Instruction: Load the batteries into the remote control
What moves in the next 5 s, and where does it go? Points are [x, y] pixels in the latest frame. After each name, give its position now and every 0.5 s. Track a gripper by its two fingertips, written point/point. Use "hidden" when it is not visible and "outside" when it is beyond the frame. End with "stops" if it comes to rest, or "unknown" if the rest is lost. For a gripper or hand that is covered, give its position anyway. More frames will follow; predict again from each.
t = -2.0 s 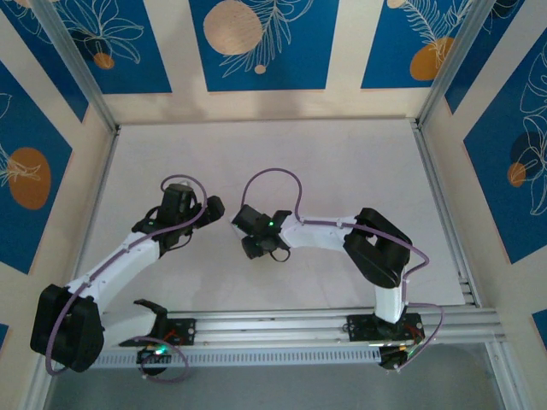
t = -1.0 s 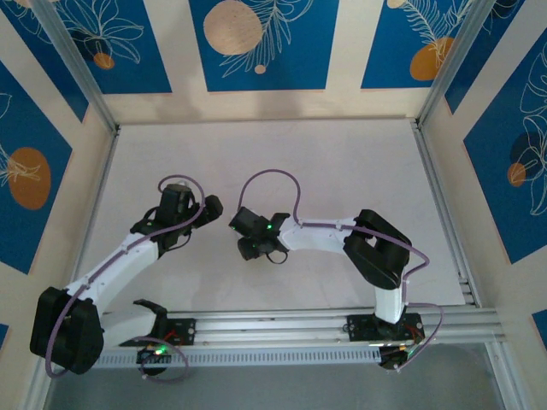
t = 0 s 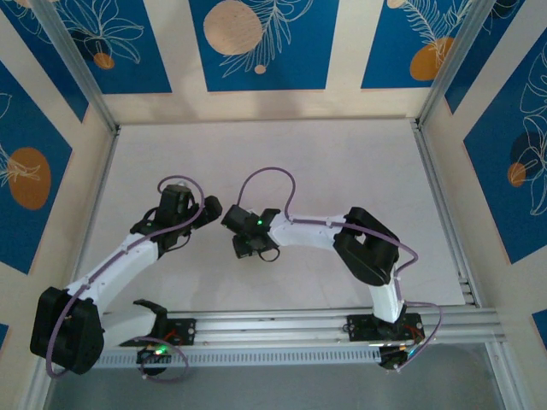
robot's left gripper: [189, 218]/[215, 205] [189, 219]/[214, 207] [229, 248]/[258, 247] [236, 250]/[263, 254] [242, 253]/[261, 256] [243, 252]/[257, 254] [215, 246]/[227, 246] [205, 257]/[217, 257] [226, 255]/[237, 260] [237, 249]/[249, 253] [241, 240]/[254, 243]
robot's right gripper: [243, 248]/[258, 243] [239, 241]/[262, 235] [288, 199]/[310, 205] [281, 197]/[304, 200] [275, 207]/[298, 207] [274, 207]/[298, 208] [242, 202]/[268, 203] [242, 219]/[256, 219] [280, 224]/[290, 229] [292, 213]/[307, 222] [296, 214]/[312, 222]

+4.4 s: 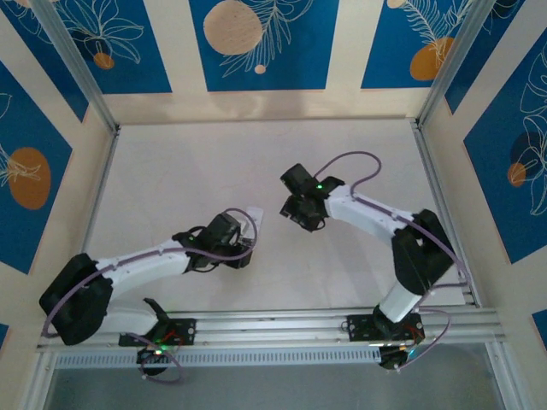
white battery cover: hidden hidden [245, 250] [243, 250] [243, 250] [250, 268] [252, 272] [252, 272] [251, 273] [251, 273] [261, 248]
robot's left gripper: [235, 250]/[247, 254] [242, 240]/[255, 243] [239, 240]/[255, 244] [234, 233]/[252, 237] [247, 217]/[272, 227] [252, 218]/[265, 217] [226, 224]/[248, 205] [174, 175]/[209, 173] [179, 215]/[209, 223] [182, 226]/[209, 234] [200, 226]/[221, 237]
robot's right gripper: [288, 214]/[303, 223] [296, 214]/[312, 222] [296, 214]/[312, 222] [293, 215]/[310, 222] [298, 217]/[325, 230] [305, 222]/[331, 234] [293, 240]/[321, 249] [241, 265]/[272, 258] [244, 277]/[262, 267] [245, 274]/[261, 265] [251, 242]/[265, 241]

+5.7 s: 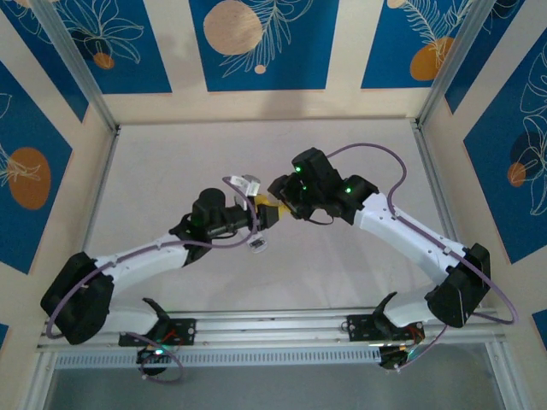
white battery cover: [279, 206] [280, 192] [282, 179] [284, 168] [284, 169] [284, 171] [281, 168] [277, 227] [284, 239] [276, 242] [268, 241]
robot's left gripper: [274, 201]/[282, 207] [282, 198]/[282, 199] [285, 173]/[285, 173] [289, 173]/[289, 173] [289, 175]/[289, 175] [289, 176]/[289, 176] [286, 172]/[282, 181] [223, 178]/[248, 177] [223, 222]/[245, 212] [237, 225]/[251, 215] [233, 238]/[241, 225]
robot's right gripper: [272, 192]/[283, 204] [271, 186]/[286, 202] [302, 160]/[311, 165] [285, 170]/[286, 169] [294, 160]/[298, 159] [284, 168]/[285, 168] [284, 166]/[285, 166] [278, 221]/[279, 221] [284, 230]/[285, 231] [274, 238]/[275, 238] [268, 233]/[269, 234]

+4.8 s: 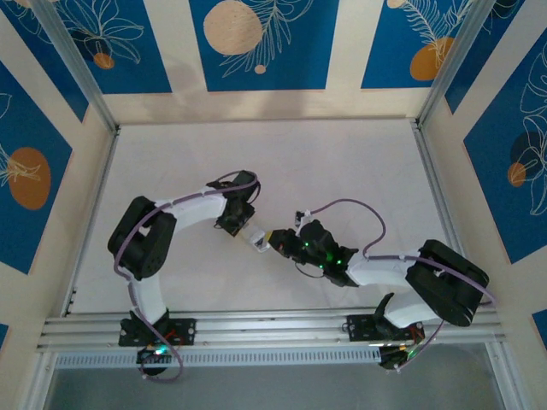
robot's left gripper: [236, 229]/[245, 219] [228, 240]/[241, 218] [194, 187]/[220, 182] [196, 199]/[222, 203] [198, 200]/[224, 205] stops
robot's right gripper: [268, 236]/[269, 236] [272, 232]/[272, 232] [265, 243]/[266, 244] [263, 237]/[263, 238] [263, 238]/[264, 238] [262, 239]/[263, 239] [266, 241]/[267, 242] [264, 240]/[264, 240] [264, 240]/[264, 242] [267, 246]/[269, 249] [266, 247]/[268, 250]

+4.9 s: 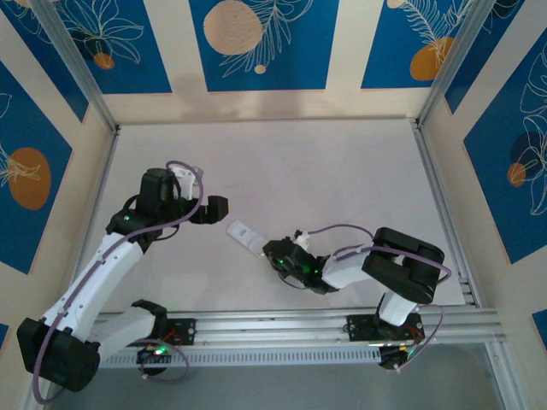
white remote control: [249, 239] [250, 241] [252, 243] [255, 245] [257, 249] [258, 249] [255, 246] [252, 243] [253, 245] [253, 245] [247, 241]
white battery cover: [260, 249] [261, 250] [263, 252] [266, 255] [269, 257] [270, 257] [267, 255] [263, 253] [265, 254] [265, 254] [258, 252]
robot's left gripper: [200, 201]/[226, 203] [200, 202]/[226, 204] [201, 201]/[227, 204] [202, 202]/[228, 204] [202, 203]/[228, 205] [205, 209]/[230, 210] [218, 222]/[241, 220] [218, 229]/[239, 225] [213, 231]/[237, 226] [199, 220]/[225, 215] [195, 227]/[221, 215]
robot's right gripper: [266, 247]/[268, 249] [264, 247]/[268, 251] [264, 248]/[270, 254] [267, 248]/[278, 257] [272, 244]/[288, 257] [280, 249]/[288, 252] [278, 251]/[284, 253] [269, 251]/[274, 252] [264, 241]/[282, 241] [251, 251]/[272, 237] [258, 253]/[266, 245]

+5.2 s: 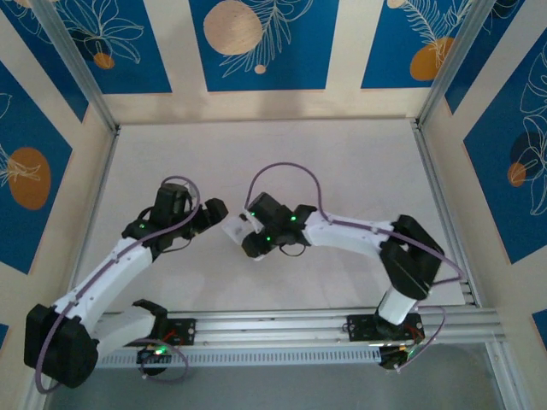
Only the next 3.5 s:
white remote control: [244, 238] [232, 234] hidden hidden hidden [298, 222] [303, 222] [303, 222]
white battery cover: [254, 250] [239, 246] hidden hidden hidden hidden hidden hidden
robot's left gripper: [204, 222]/[224, 210] [225, 210]/[228, 208] [214, 215]/[217, 212] [209, 216]/[212, 212] [187, 198]/[208, 180] [193, 198]/[220, 199] [188, 210]/[215, 210] [158, 213]/[189, 216]
robot's right gripper: [249, 247]/[259, 241] [231, 242]/[241, 237] [227, 244]/[244, 228] [227, 242]/[232, 237] [252, 225]/[257, 223] [298, 227]/[301, 228] [311, 222]/[325, 226] [359, 184]/[386, 190]

